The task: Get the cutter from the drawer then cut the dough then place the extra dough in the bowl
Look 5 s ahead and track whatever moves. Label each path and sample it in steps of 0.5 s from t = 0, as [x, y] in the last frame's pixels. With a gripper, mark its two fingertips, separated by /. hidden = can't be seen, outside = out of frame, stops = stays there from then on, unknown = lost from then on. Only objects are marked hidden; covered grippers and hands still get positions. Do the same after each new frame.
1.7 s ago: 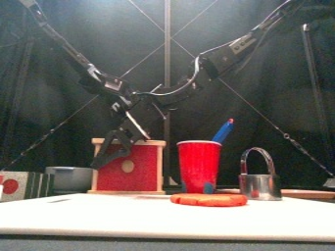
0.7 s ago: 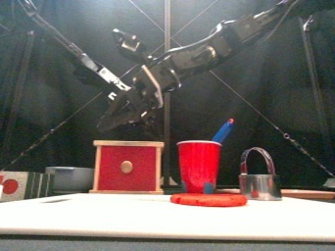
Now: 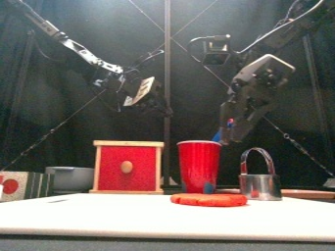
round metal cutter with handle: [260, 178] [252, 168] [244, 158] [234, 155] [219, 161] [208, 167] [209, 170] stops
robot's left gripper: [163, 110]/[170, 108] [152, 96]/[160, 92] [151, 89]/[157, 83] [145, 96]/[148, 90] [139, 109]/[142, 105] [139, 109]/[142, 105] [138, 110]/[141, 106] [139, 111]/[142, 102] [157, 117]/[167, 97] [167, 136]/[183, 122] [161, 143]/[175, 132]
robot's right gripper: [243, 129]/[226, 135] [266, 140]/[243, 144] [250, 144]/[244, 145] [215, 117]/[212, 121] [200, 128]/[196, 131] [203, 129]/[199, 132] [205, 135]/[195, 138] [201, 117]/[184, 127] [221, 93]/[203, 106] [231, 128]/[209, 134] [224, 132]/[203, 138]

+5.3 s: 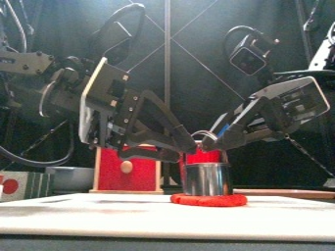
robot's left gripper: [161, 143]/[174, 133] [169, 141]/[180, 132] [169, 155]/[177, 150] [164, 179]/[173, 176] [162, 185]/[172, 183] [162, 185]/[171, 182] [168, 164]/[179, 156] [174, 129]/[187, 117] [162, 126]/[169, 118] [151, 163]/[156, 162] [157, 167]/[163, 167]
robot's right gripper: [225, 128]/[204, 136] [232, 128]/[210, 134] [231, 146]/[218, 147] [239, 189]/[226, 188] [237, 187]/[225, 187] [234, 179]/[223, 179] [230, 167]/[217, 168] [236, 160]/[212, 162] [228, 156]/[206, 158] [217, 141]/[198, 143] [221, 140]/[200, 142]

